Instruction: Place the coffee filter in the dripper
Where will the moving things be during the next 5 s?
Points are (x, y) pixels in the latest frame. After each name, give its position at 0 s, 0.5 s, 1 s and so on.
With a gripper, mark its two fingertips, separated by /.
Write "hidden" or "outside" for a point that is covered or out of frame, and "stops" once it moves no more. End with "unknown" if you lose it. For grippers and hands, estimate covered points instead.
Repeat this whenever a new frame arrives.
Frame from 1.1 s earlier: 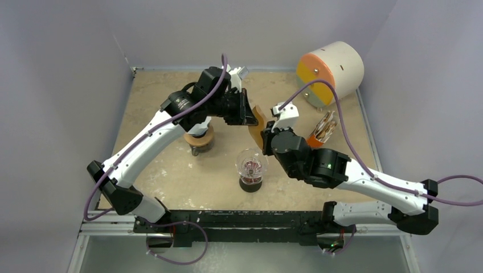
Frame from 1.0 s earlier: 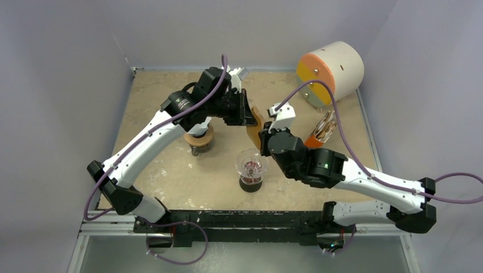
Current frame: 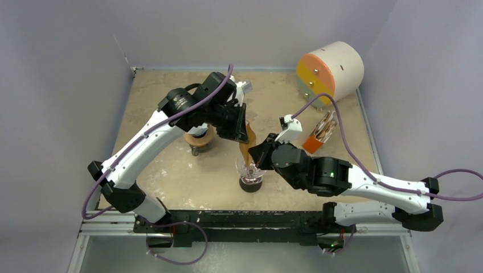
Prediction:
brown paper coffee filter: (248, 145) (247, 154) (248, 154) (250, 159) (248, 162) (248, 163) (248, 164) (248, 164) (249, 161) (252, 159) (253, 159)
robot's left gripper: (248, 141)/(249, 141) (248, 150)/(249, 151) (247, 155)/(248, 155) (250, 158)/(251, 158) (250, 161)/(251, 162) (252, 159)/(254, 160) (247, 161)/(253, 163) (245, 161)/(254, 163) (251, 163)/(254, 164) (252, 160)/(253, 161) (248, 157)/(249, 158)
robot's right gripper: (250, 148)/(250, 148) (247, 155)/(247, 155) (248, 156)/(248, 156) (251, 158)/(251, 158) (255, 159)/(255, 159) (254, 161)/(254, 161) (254, 163)/(254, 163) (256, 163)/(256, 163) (258, 163)/(258, 163) stops

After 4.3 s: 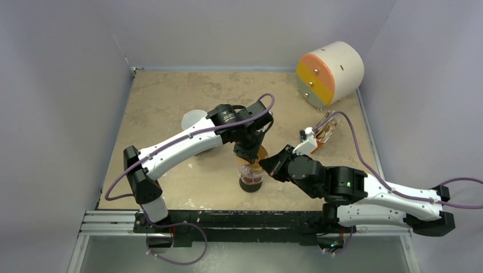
robot's left gripper: (253, 162)/(254, 162) (249, 159)/(250, 159) (251, 159)/(253, 159) (253, 164)/(255, 165) (251, 169)/(253, 169) (253, 169)/(255, 170) (251, 169)/(256, 171) (248, 169)/(257, 173) (248, 168)/(259, 173) (253, 171)/(254, 171) (255, 165)/(256, 166)
robot's right gripper: (260, 161)/(260, 161) (263, 161)/(263, 161) (258, 161)/(258, 161) (257, 164)/(257, 164) (259, 163)/(259, 163) (267, 165)/(267, 165) (263, 166)/(263, 166) (264, 165)/(267, 167) (275, 161)/(279, 164) (283, 161)/(288, 164) (284, 162)/(289, 164)

